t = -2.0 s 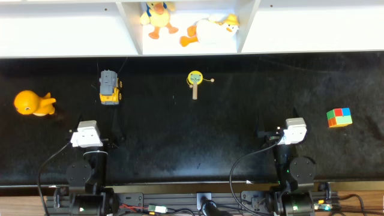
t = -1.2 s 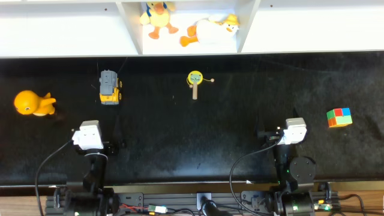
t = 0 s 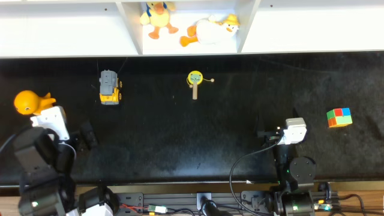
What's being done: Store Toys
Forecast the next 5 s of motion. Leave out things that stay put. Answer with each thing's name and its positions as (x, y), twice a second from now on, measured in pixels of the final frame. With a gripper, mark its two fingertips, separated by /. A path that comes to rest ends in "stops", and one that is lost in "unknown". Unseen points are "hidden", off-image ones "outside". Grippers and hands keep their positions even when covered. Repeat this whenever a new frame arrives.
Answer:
orange dinosaur toy: (34, 103) (34, 103) (34, 103) (34, 103) (34, 103) (34, 103) (34, 103) (34, 103) (33, 101) (31, 83) (25, 58)
robot's left gripper: (57, 131)/(90, 121) (28, 116)/(63, 107) (9, 125)/(45, 117) (8, 122)/(44, 118) (6, 118)/(39, 114) (1, 108)/(32, 106) (5, 104)/(37, 103) (10, 106)/(37, 104) (22, 103)/(26, 103) (20, 87)/(23, 87) (20, 61)/(23, 60)

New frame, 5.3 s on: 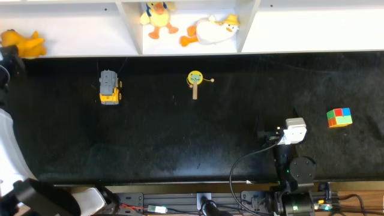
orange dinosaur toy: (22, 44) (28, 41) (34, 39) (36, 37) (37, 35) stops
robot's left gripper: (13, 50)/(16, 49) (22, 43)/(24, 43) (25, 42)/(27, 41) (28, 39)/(30, 39) (32, 33)/(35, 33) (25, 33)/(39, 31) (15, 32)/(48, 29) (18, 45)/(51, 41) (47, 88)/(79, 84) (86, 98)/(114, 99) (94, 93)/(122, 94)

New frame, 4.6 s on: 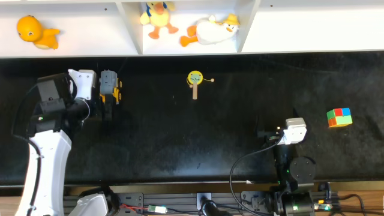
yellow and grey toy truck: (110, 88) (110, 88) (110, 88) (108, 88) (105, 89) (102, 89) (100, 84) (98, 71) (100, 51) (102, 38) (102, 35)
robot's left gripper: (85, 99)/(114, 100) (98, 93)/(125, 94) (95, 91)/(121, 91) (98, 90)/(119, 89) (102, 88)/(113, 88) (97, 92)/(109, 92) (91, 88)/(103, 87) (89, 74)/(101, 74) (92, 52)/(105, 52) (93, 38)/(105, 38) (92, 35)/(107, 34)

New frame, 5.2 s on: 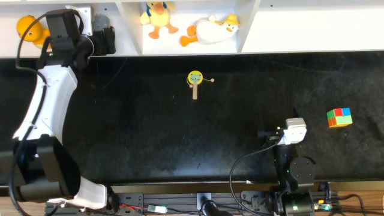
robot's left gripper: (86, 35)/(113, 33) (84, 46)/(114, 44) (79, 84)/(111, 82) (72, 89)/(108, 89) (77, 106)/(111, 105) (81, 112)/(114, 111) stops
robot's right gripper: (260, 111)/(294, 108) (260, 111)/(294, 108) (260, 111)/(294, 108) (260, 111)/(294, 108) (260, 111)/(294, 108) (260, 111)/(294, 108) (260, 111)/(294, 108) (261, 111)/(295, 108) (252, 116)/(284, 119) (229, 106)/(262, 111) (199, 97)/(231, 100)

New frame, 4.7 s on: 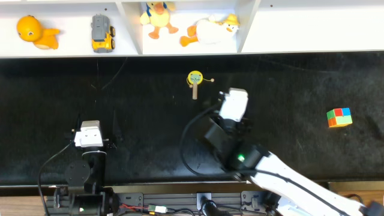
robot's right gripper: (215, 100)/(247, 104) (195, 96)/(225, 99) (189, 100)/(218, 103) (182, 101)/(210, 98) (184, 99)/(211, 95) (187, 95)/(214, 91) (184, 94)/(211, 88) (190, 95)/(203, 92) (196, 95)/(199, 94) (207, 101)/(211, 100) (255, 113)/(259, 113)

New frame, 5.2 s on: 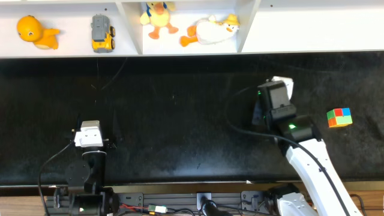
yellow rattle drum: hidden (280, 76) (277, 58) (275, 41) (272, 24) (269, 27) stops
robot's right gripper: (268, 109)/(272, 110) (278, 91)/(282, 91) (272, 54)/(276, 53) (278, 42)/(281, 41) (272, 40)/(275, 40) (261, 41)/(282, 38) (261, 56)/(292, 51) (267, 94)/(300, 89) (270, 93)/(304, 89) (271, 90)/(306, 86) (299, 109)/(333, 113)

